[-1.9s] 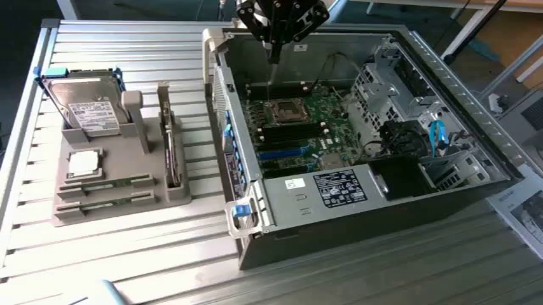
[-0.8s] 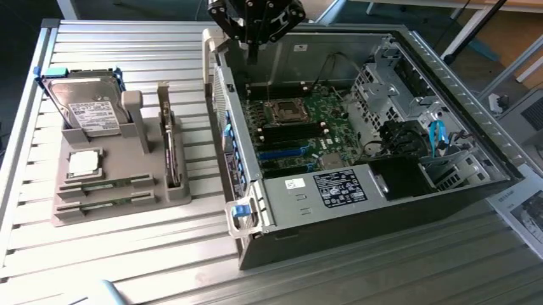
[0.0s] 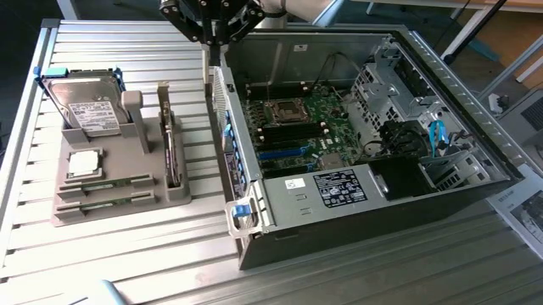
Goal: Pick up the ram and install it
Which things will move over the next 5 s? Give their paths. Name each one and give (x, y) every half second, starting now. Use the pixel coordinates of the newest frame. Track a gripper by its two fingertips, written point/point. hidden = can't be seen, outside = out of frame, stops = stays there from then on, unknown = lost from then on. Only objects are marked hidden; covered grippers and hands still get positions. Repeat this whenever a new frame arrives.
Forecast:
robot gripper: (212, 66)/(217, 66) (179, 68)/(185, 68) (144, 69)/(150, 69) (123, 71)/(129, 71) (100, 71)/(106, 71) (86, 72)/(92, 72) (77, 73)/(83, 73) (72, 79)/(79, 79) (71, 89)/(77, 88) (69, 98)/(76, 98) (68, 107)/(75, 106)

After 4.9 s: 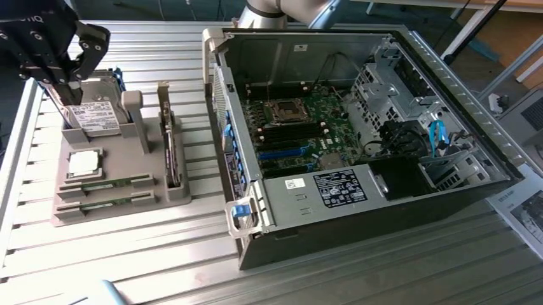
robot gripper: (68, 106)/(75, 105) (67, 112)/(74, 111) (66, 119)/(73, 118) (66, 125)/(73, 124) (65, 130)/(72, 128) stops

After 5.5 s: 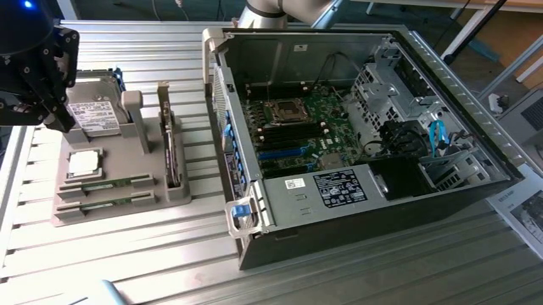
robot gripper: (64, 132)/(70, 127) (63, 132)/(67, 127) (61, 133)/(65, 128) (60, 133)/(62, 128) (60, 136)/(63, 131) (61, 140)/(63, 134) (61, 144)/(64, 137) (63, 148)/(65, 141) (67, 154)/(69, 147) (71, 161)/(73, 152) (76, 167)/(77, 158)

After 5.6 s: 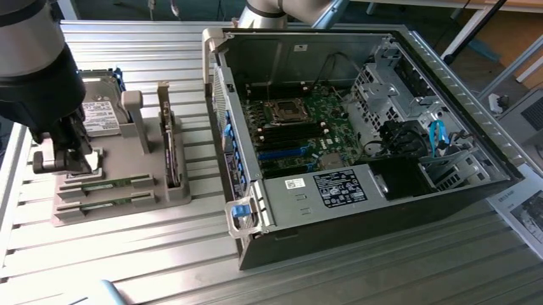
robot gripper: (81, 175)/(81, 165) (84, 179)/(85, 169) (88, 183)/(88, 174) (92, 187)/(92, 178) (95, 192)/(95, 183) (98, 196)/(98, 187) (100, 200)/(100, 190) (102, 202)/(102, 193) (103, 205)/(103, 195) (104, 207)/(104, 198) (104, 210)/(104, 199)

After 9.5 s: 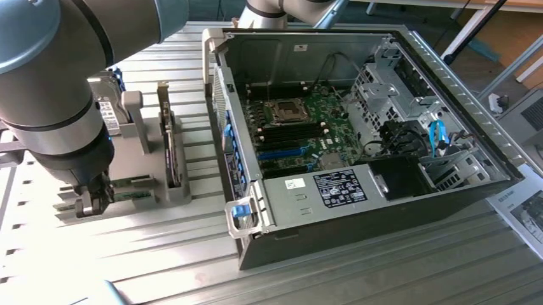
green RAM stick: (103, 200) (96, 192) (93, 188) (88, 183) (80, 173) (73, 165) (66, 157) (59, 148) (52, 138) (50, 135) (48, 131)
robot gripper: (105, 202)/(104, 199) (100, 195)/(99, 192) (96, 191)/(95, 188) (91, 185)/(91, 182) (85, 176)/(84, 172) (79, 168)/(78, 164) (73, 160)/(72, 156) (66, 151)/(65, 147) (59, 141)/(59, 137) (57, 138)/(56, 134) (55, 135)/(54, 130)

